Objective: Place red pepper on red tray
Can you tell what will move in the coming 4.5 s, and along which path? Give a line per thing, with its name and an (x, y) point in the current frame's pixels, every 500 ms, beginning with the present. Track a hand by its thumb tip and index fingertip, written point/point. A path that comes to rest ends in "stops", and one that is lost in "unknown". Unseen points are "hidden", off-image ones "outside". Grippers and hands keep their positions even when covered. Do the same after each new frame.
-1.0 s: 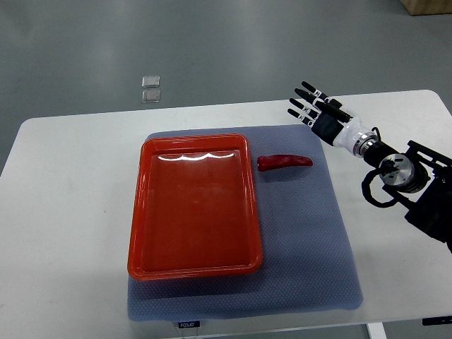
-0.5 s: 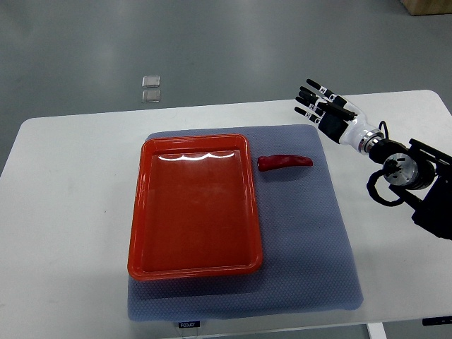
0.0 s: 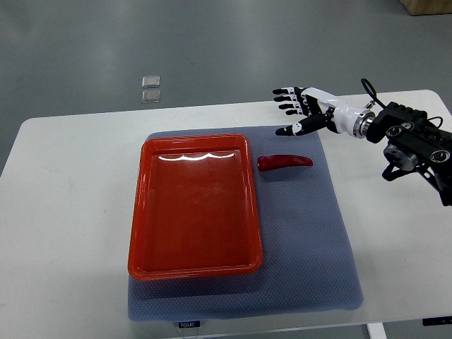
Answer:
red pepper: (284, 162) (284, 162) (283, 162) (271, 165) (245, 175) (220, 186) (204, 193) (204, 194) stops
black and white robot hand: (277, 132)/(274, 92) (287, 166)/(267, 131) (287, 170)/(270, 145) (275, 171)/(260, 158) (251, 181)/(234, 169) (226, 190)/(208, 181) (224, 184)/(205, 174) (254, 153)/(237, 139) (284, 122)/(269, 103) (302, 104)/(288, 82)

